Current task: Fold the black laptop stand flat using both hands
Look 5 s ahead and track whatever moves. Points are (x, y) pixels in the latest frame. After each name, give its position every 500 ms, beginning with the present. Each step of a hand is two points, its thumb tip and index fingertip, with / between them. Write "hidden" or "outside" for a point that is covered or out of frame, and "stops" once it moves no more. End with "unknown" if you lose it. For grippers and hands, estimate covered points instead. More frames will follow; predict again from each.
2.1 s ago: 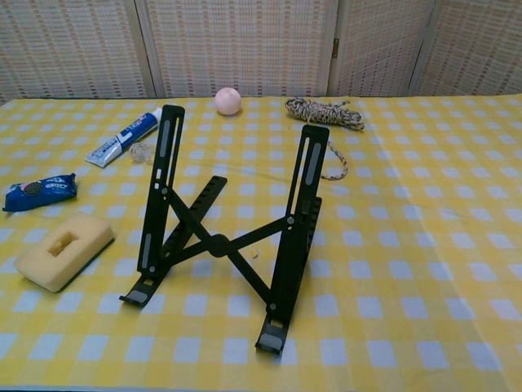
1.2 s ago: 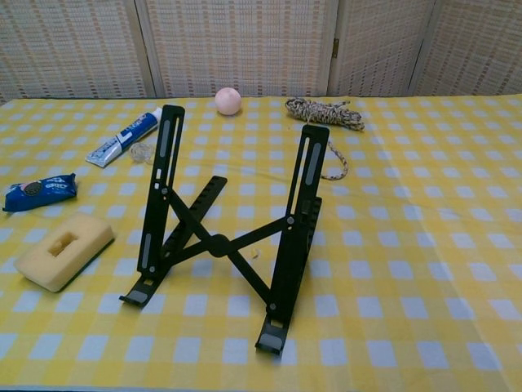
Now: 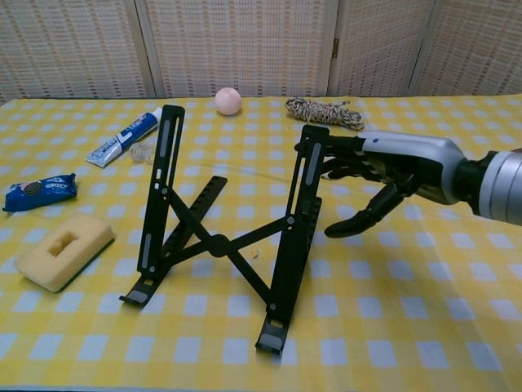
black folding laptop stand: (228, 230) (221, 223) (213, 212) (210, 201) (204, 206) (200, 212) stops
left robot hand: outside outside outside (0, 170)/(8, 95) (21, 200)/(56, 125) (60, 229)/(89, 165) (108, 241)/(123, 190) (132, 246)/(152, 204) (137, 243)/(158, 206) (137, 243)/(158, 210) (138, 243)/(158, 212)
right robot hand: (325, 233)/(294, 148) (291, 218)/(262, 140) (282, 199)/(249, 123) (276, 182)/(245, 106) (288, 204)/(236, 113) (304, 232)/(234, 124) (312, 235)/(242, 125) (312, 233)/(244, 127) stops

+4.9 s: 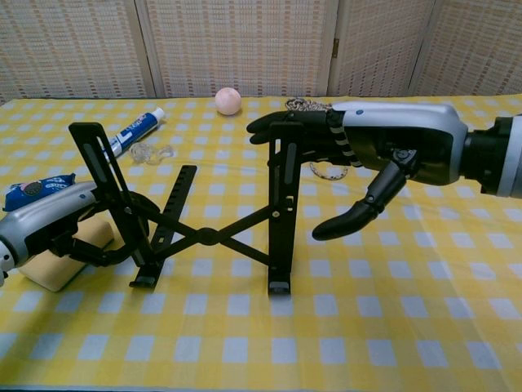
left robot hand: (138, 243)/(158, 212) (138, 243)/(158, 212) (134, 238)/(156, 209) (130, 240)/(152, 210) (129, 240)/(150, 211) (129, 240)/(148, 212) (127, 242)/(146, 213) (129, 244)/(148, 215) (132, 246)/(153, 216) stops
right robot hand: (313, 234)/(247, 128) (314, 236)/(247, 130) (315, 237)/(248, 129) (314, 239)/(247, 132) (314, 241)/(247, 134) (317, 241)/(250, 135) (319, 244)/(253, 139) (299, 250)/(242, 146) (273, 219)/(236, 145) (279, 230)/(245, 181) (281, 235)/(245, 203)

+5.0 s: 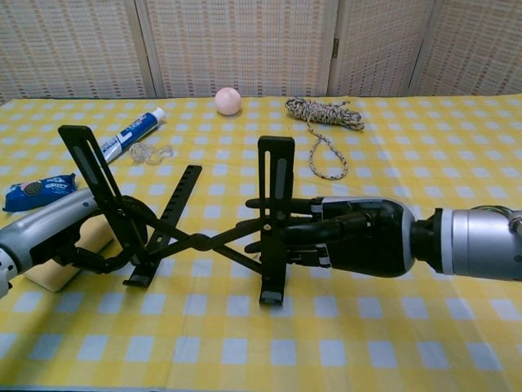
black folding laptop stand: (193, 219) (195, 221) (196, 221) (203, 212) (215, 206) (222, 228) (223, 234) stops
left robot hand: (135, 247)/(156, 219) (134, 249)/(160, 198) (116, 240)/(143, 164) (106, 225)/(126, 141) (91, 194)/(112, 109) (90, 179)/(120, 102) (135, 183)/(173, 122) (149, 197)/(190, 137) (151, 207)/(191, 146) (159, 211)/(198, 150) (161, 212)/(199, 150)
right robot hand: (281, 235)/(245, 203) (277, 227)/(238, 167) (255, 197)/(230, 129) (252, 157)/(248, 96) (274, 92)/(287, 33) (304, 107)/(293, 15) (342, 187)/(288, 86) (350, 211)/(295, 132) (346, 221)/(304, 174) (343, 234)/(305, 195) (328, 241)/(293, 206)

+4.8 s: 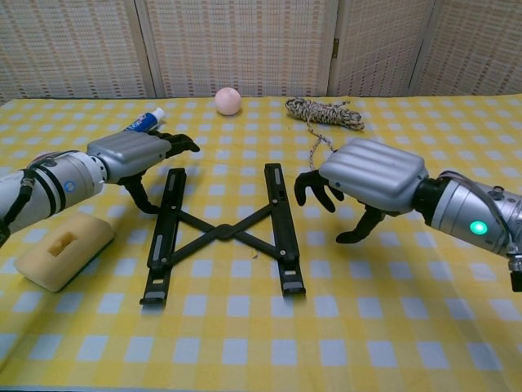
black folding laptop stand: (223, 234) (229, 235) (229, 237) (224, 240) (220, 245) (217, 249) (216, 251) (216, 251) (215, 250) (212, 250) (216, 246)
left robot hand: (159, 211)/(199, 149) (163, 214)/(200, 151) (165, 216)/(202, 154) (170, 221)/(207, 158) (179, 226)/(217, 162) (169, 217)/(205, 148) (135, 196)/(168, 121) (112, 186)/(142, 109) (102, 185)/(130, 108) (98, 187)/(126, 110) (99, 189)/(127, 112)
right robot hand: (337, 239)/(301, 203) (316, 244)/(280, 210) (302, 249)/(265, 215) (285, 257)/(248, 223) (268, 268)/(230, 234) (261, 274)/(200, 218) (275, 274)/(184, 227) (277, 274)/(178, 247) (265, 275)/(167, 255) (254, 277)/(163, 261) (249, 271)/(181, 258)

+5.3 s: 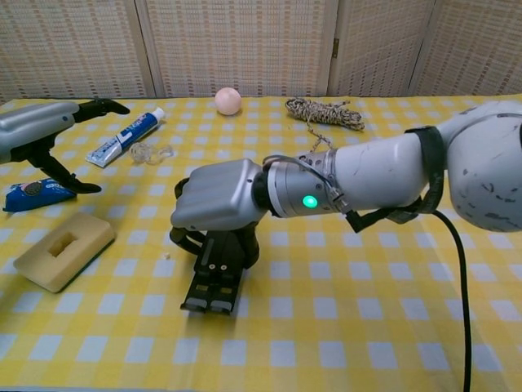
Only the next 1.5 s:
left robot hand: (100, 189)/(129, 111) (82, 174)/(108, 93) (33, 153)/(51, 69) outside
right robot hand: (247, 265)/(199, 251) (267, 250)/(184, 209) (364, 185)/(304, 103) (520, 139)/(506, 62)

